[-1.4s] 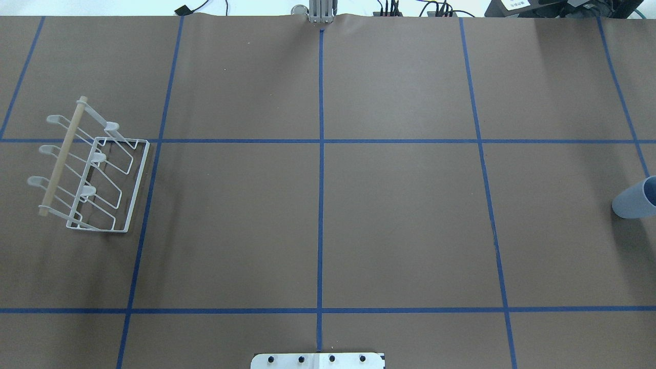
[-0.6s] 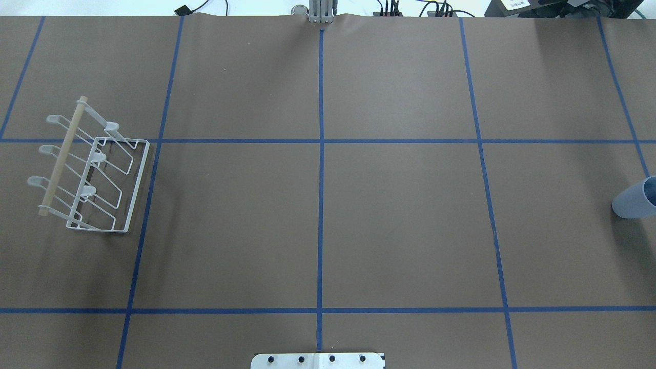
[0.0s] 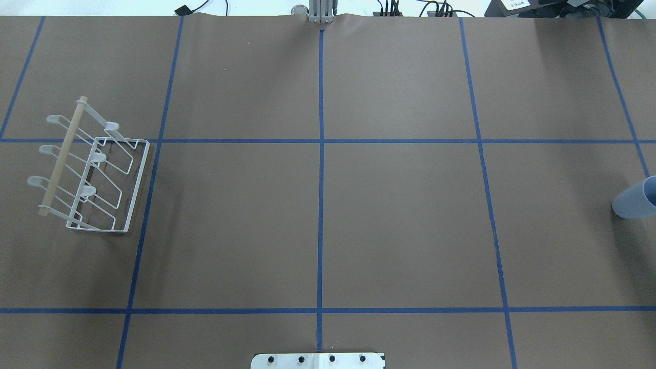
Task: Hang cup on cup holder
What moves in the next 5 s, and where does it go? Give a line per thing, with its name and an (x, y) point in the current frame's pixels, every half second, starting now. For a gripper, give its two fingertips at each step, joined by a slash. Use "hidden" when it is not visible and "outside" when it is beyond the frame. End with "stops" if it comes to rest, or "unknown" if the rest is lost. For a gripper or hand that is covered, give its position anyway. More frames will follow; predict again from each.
light blue cup: (639, 198) (639, 198) (639, 198) (639, 198) (639, 198) (638, 197) (632, 194) (610, 169) (551, 104) (507, 81) (473, 91)
robot's left gripper: outside outside outside outside outside outside outside outside outside (6, 90)/(35, 80) (81, 78)/(95, 50)
robot's right gripper: outside outside outside outside outside (655, 192)/outside outside (627, 171)/(628, 171) (567, 105)/(568, 105) (516, 88)/(517, 89) (487, 106)/(488, 107)

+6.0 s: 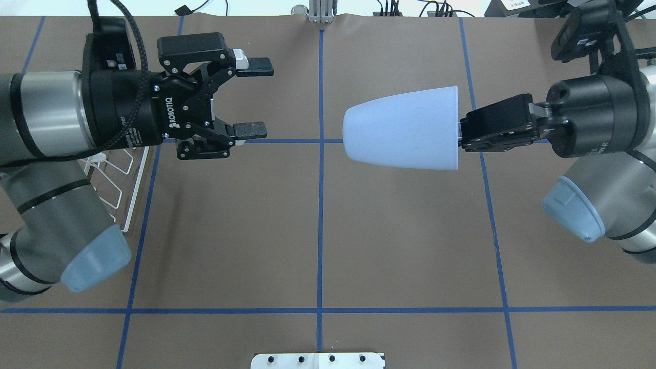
light blue cup: (404, 129) (398, 132) (393, 136) (392, 140) (391, 144) (391, 148) (393, 150) (396, 152) (396, 153) (392, 155) (367, 140)
robot's left gripper: (265, 125)/(271, 69) (308, 146)/(308, 80) (323, 152)/(323, 81) (336, 163)/(337, 91) (342, 170)/(344, 98) (347, 172)/(350, 102) (351, 167)/(354, 106) (355, 170)/(357, 118) (353, 174)/(355, 123) (351, 176)/(353, 125) (338, 165)/(342, 121)
robot's right gripper: (419, 140)/(419, 141) (411, 139)/(410, 140) (399, 145)/(398, 146) (398, 147)/(397, 148) (398, 152)/(397, 153) (397, 156)/(396, 157) (398, 158)/(398, 159) (397, 158)/(396, 159) (411, 154)/(402, 164) (468, 162)/(447, 173) (503, 117)/(485, 134)

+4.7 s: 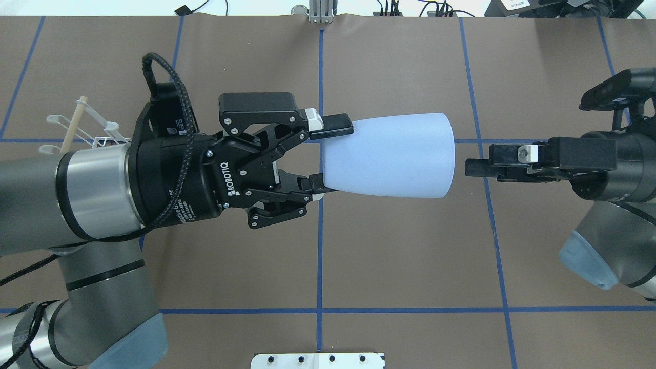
light blue cup: (391, 156) (349, 128) (300, 100) (220, 86) (137, 96) (92, 107) (92, 108) (104, 94) (109, 92) (106, 101) (109, 112)
robot's left gripper: (348, 176)/(350, 127) (326, 147)/(333, 107) (269, 106)/(285, 76) (190, 82)/(217, 60) (92, 78)/(132, 73) (44, 88)/(89, 92) (63, 89)/(104, 91) (79, 72)/(116, 74) (84, 74)/(119, 75) (81, 83)/(116, 85) (82, 94)/(116, 96)
robot's right gripper: (484, 153)/(463, 165) (519, 72)/(507, 93) (523, 8)/(541, 21) outside (602, 0)/outside (631, 42)/outside (655, 76)/outside outside outside stops

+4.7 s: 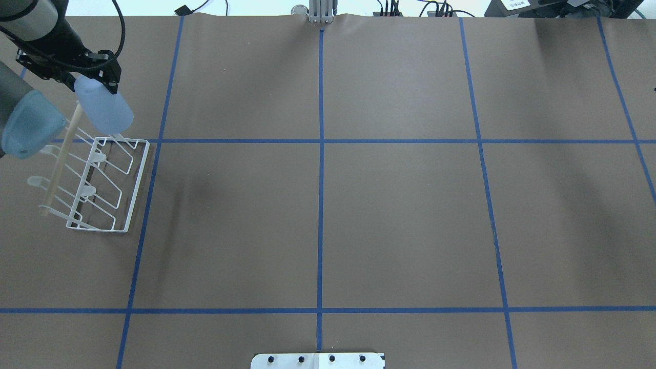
light blue cup: (105, 106) (112, 117) (119, 128) (125, 137) stops
robot's left gripper: (81, 87)/(115, 89) (84, 101)/(117, 103) (91, 107)/(122, 109) (71, 100)/(114, 102) outside/(34, 78) outside outside outside outside stops

